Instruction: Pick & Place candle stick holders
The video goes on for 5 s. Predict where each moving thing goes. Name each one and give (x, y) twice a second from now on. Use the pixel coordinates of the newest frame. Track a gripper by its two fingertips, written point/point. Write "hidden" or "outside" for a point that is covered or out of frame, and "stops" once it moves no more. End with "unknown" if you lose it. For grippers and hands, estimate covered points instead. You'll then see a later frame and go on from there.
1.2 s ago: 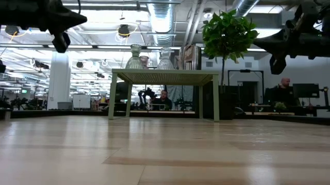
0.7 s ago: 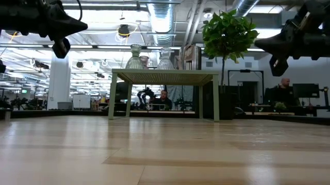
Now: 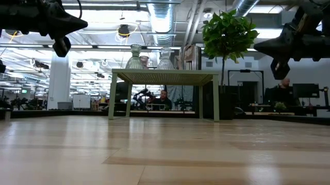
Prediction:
left gripper: (87, 24)/(62, 56) (87, 22)/(64, 54) (88, 28)/(67, 57) (89, 34)/(70, 64) (90, 37)/(70, 64) (92, 47)/(71, 71) (93, 52)/(72, 74) (93, 56)/(71, 76) (94, 60)/(71, 78) (94, 64)/(71, 81) (94, 65)/(71, 81)
right gripper: (254, 47)/(278, 79) (257, 29)/(275, 64) (256, 32)/(275, 61) (257, 38)/(275, 65) (257, 41)/(276, 66) (258, 44)/(276, 69) stops

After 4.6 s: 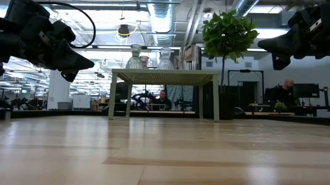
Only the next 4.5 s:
left gripper: (94, 65)/(71, 81) (94, 65)/(71, 81) (94, 64)/(71, 81) (94, 63)/(71, 80) (89, 32)/(71, 61) (88, 22)/(71, 56) (88, 21)/(72, 55) (91, 26)/(73, 58) (91, 25)/(73, 57) (90, 23)/(72, 55)

